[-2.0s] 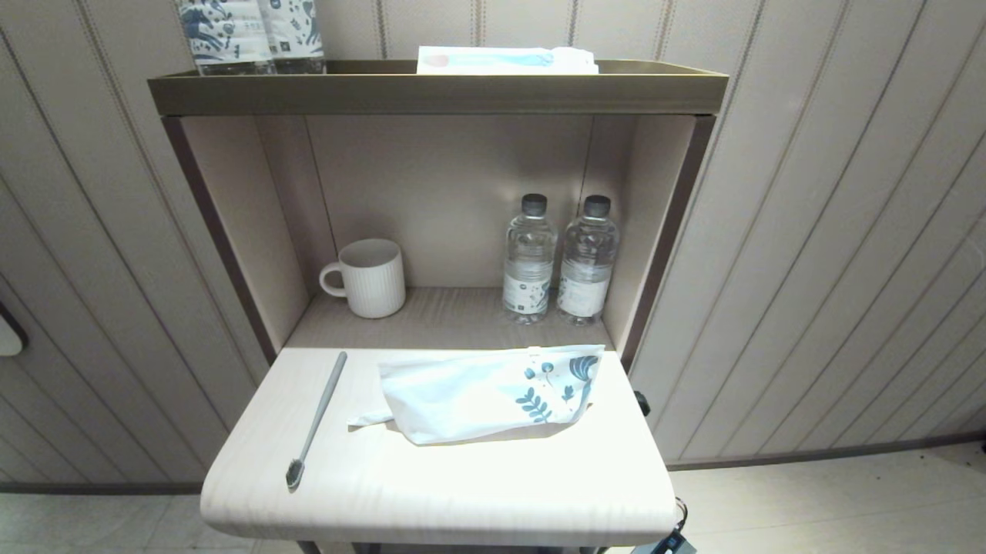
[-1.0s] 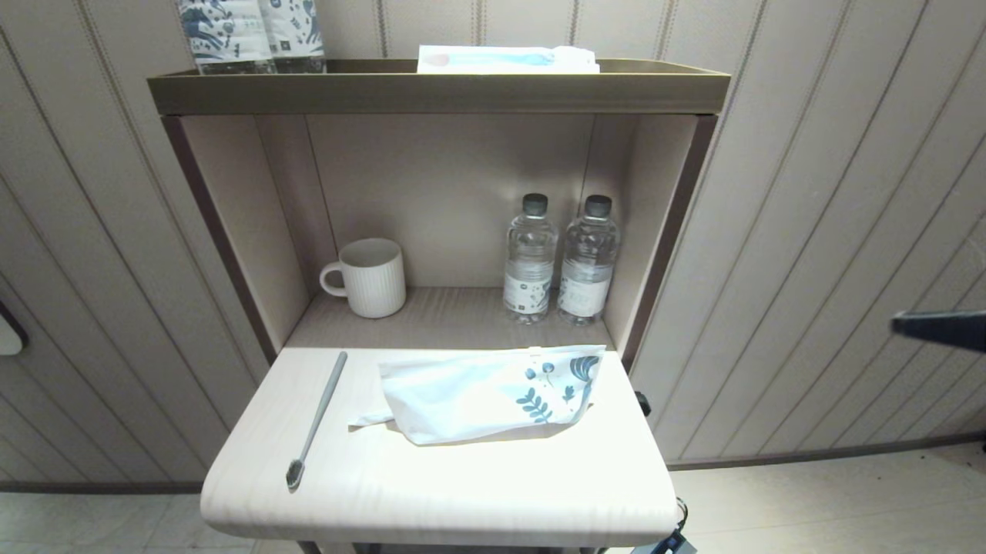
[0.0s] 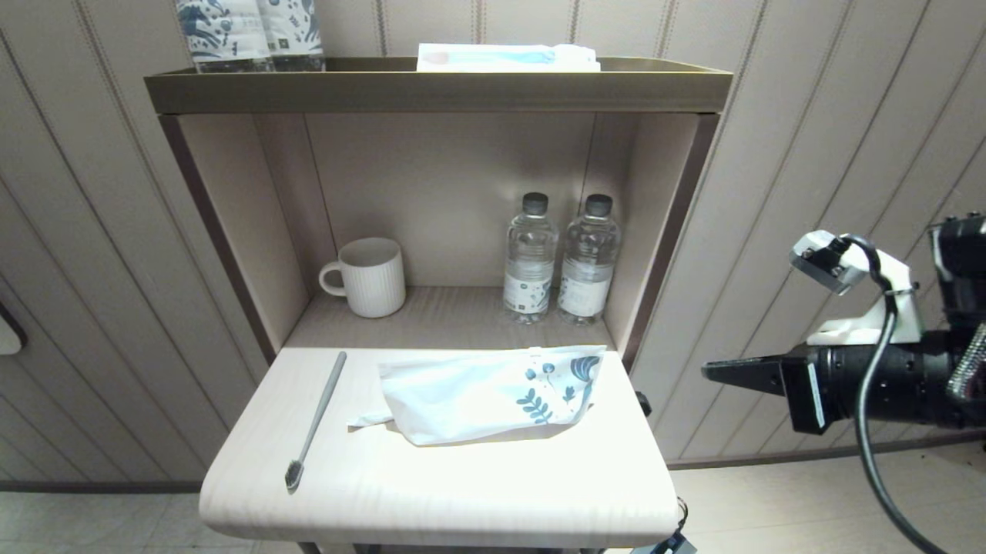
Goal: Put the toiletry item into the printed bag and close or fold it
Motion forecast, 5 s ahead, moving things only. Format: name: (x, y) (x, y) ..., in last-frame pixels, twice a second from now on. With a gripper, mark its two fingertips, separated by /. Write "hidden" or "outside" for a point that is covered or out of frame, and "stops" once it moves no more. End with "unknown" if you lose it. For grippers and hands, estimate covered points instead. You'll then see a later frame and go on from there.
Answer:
robot's right gripper: (703, 369)/(704, 368) (669, 360)/(670, 359) (636, 368)/(640, 364) (613, 385)/(635, 358) (589, 390)/(608, 350) (570, 406)/(585, 358) (554, 408)/(566, 358) (547, 413)/(559, 361) (546, 415)/(558, 362) (547, 399)/(555, 367) (547, 389)/(547, 387)

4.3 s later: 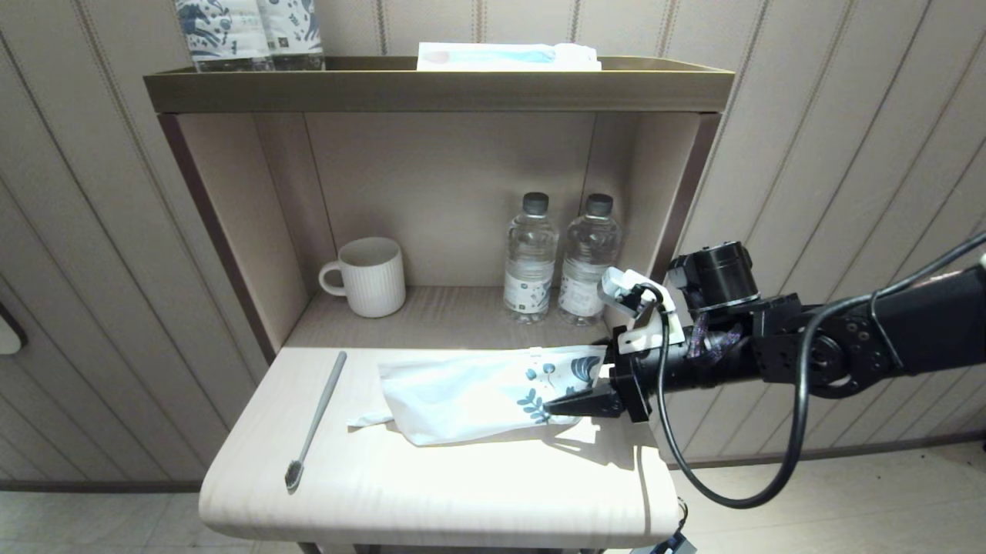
white leaf-printed zip bag: (487, 394) (486, 385) (490, 378) (503, 374) (516, 370) (514, 377) (503, 392) (494, 406) stops
robot's left gripper: outside outside outside outside outside (111, 301)/(112, 301) (234, 282)/(236, 282) (341, 277)/(342, 279) (439, 310)/(439, 313) (486, 356)/(487, 359) (480, 317)/(501, 380)
robot's right gripper: (546, 408)/(556, 363) (548, 386)/(549, 385) (553, 386)/(553, 384) (598, 365)/(598, 363) (608, 385)/(608, 382) (595, 395)/(596, 392) (582, 401)/(583, 398) (567, 415)/(568, 412) (565, 411)/(565, 408) stops

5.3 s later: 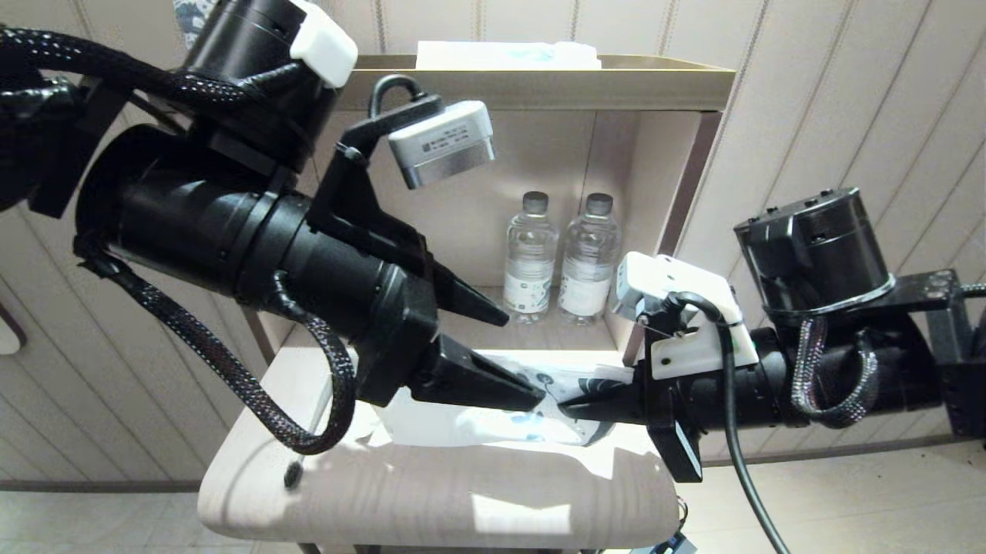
robot's left gripper: (500, 315)/(534, 390) (523, 318)/(571, 405) (511, 323)/(560, 412) (511, 328)/(561, 418) (520, 344)/(545, 391) (536, 366)/(538, 370) (534, 361)/(536, 365) (512, 354)/(514, 358) (495, 363)/(497, 367) (469, 357)/(470, 361) (434, 368)/(436, 372)

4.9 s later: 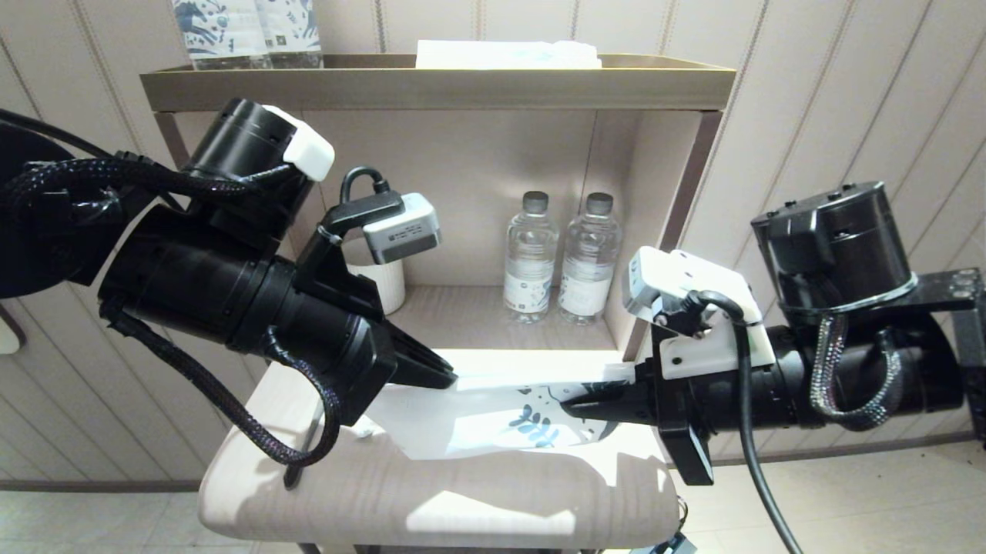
white leaf-printed zip bag: (490, 412) (488, 410) (485, 408) (483, 406) (482, 406) (481, 402) (482, 397) (485, 375) stops
robot's left gripper: (443, 367)/(445, 371) (408, 371)/(410, 375) (390, 380)/(392, 383) (374, 368)/(375, 371) (367, 369)/(368, 373) (364, 364)/(367, 371) (361, 337)/(384, 381) (342, 333)/(368, 389) (365, 341)/(389, 402) (379, 349)/(403, 409) (390, 372)/(392, 378)
robot's right gripper: (567, 403)/(568, 399) (566, 402)/(567, 398) (566, 397)/(567, 393) (565, 393)/(566, 390) (564, 394)/(565, 390) (564, 393)/(565, 390) (562, 391)/(563, 388) (566, 373)/(567, 370) (561, 377)/(562, 374) stops

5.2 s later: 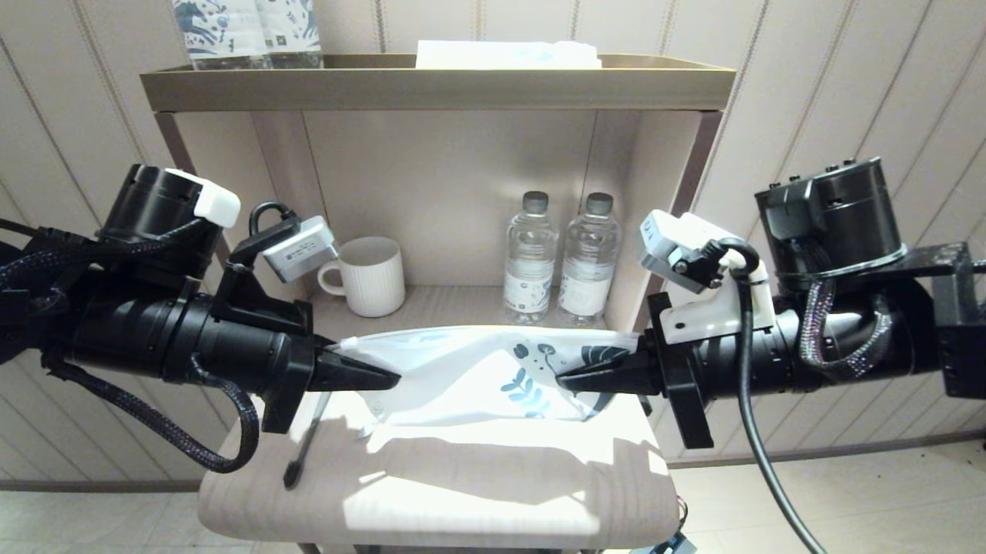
white leaf-printed zip bag: (481, 377) (494, 383) (506, 390) (506, 392) (496, 391) (494, 374) (494, 357) (504, 343) (513, 328) stops
robot's left gripper: (394, 374)/(395, 376) (433, 388)/(434, 389) (467, 398)/(467, 400) (448, 394)/(449, 396) (435, 380)/(449, 415) (399, 370)/(422, 427) (355, 363)/(384, 425) (274, 377)/(325, 431) (248, 376)/(325, 410) (261, 375)/(338, 405) (289, 369)/(360, 394)
robot's right gripper: (560, 378)/(561, 375) (555, 388)/(556, 385) (549, 392)/(550, 389) (551, 391)/(551, 388) (552, 391)/(552, 388) (553, 382)/(554, 379) (569, 351)/(570, 349) (581, 336)/(581, 334) (587, 328)/(587, 326) stops

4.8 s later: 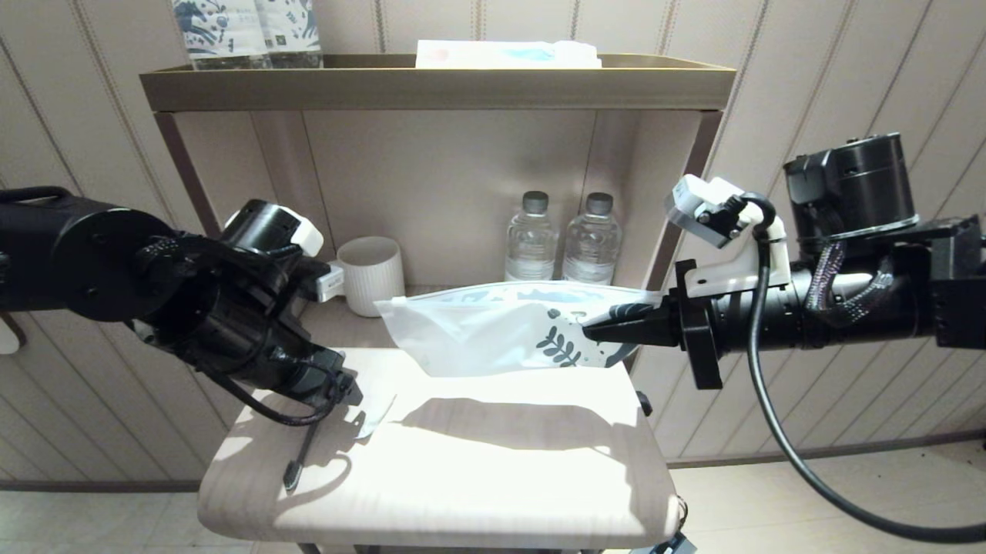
white leaf-printed zip bag: (516, 328) (516, 328) (516, 329) (517, 328) (515, 334) (506, 332) (493, 344) (490, 352) (490, 352) (488, 349) (487, 345)
grey toothbrush: (316, 423) (316, 423) (316, 423) (310, 420) (293, 367) (274, 272) (391, 225) (521, 226) (556, 244) (555, 249) (545, 249)
robot's left gripper: (285, 368)/(358, 396) (288, 373)/(359, 396) (306, 382)/(341, 394) (326, 392)/(330, 393) (322, 343)/(327, 344) (285, 218)/(290, 218) (405, 174)/(409, 176) (551, 185)/(557, 187) (584, 210)/(590, 213) (581, 221)/(587, 224) (565, 196)/(571, 198)
robot's right gripper: (588, 330)/(589, 328) (587, 331)/(588, 328) (587, 330)/(588, 328) (588, 330)/(589, 327) (589, 333)/(589, 330) (569, 329)/(570, 326) (560, 344)/(561, 341) (554, 353)/(555, 350) (558, 353)/(559, 350) (561, 357)/(562, 353) (564, 359)/(564, 356)

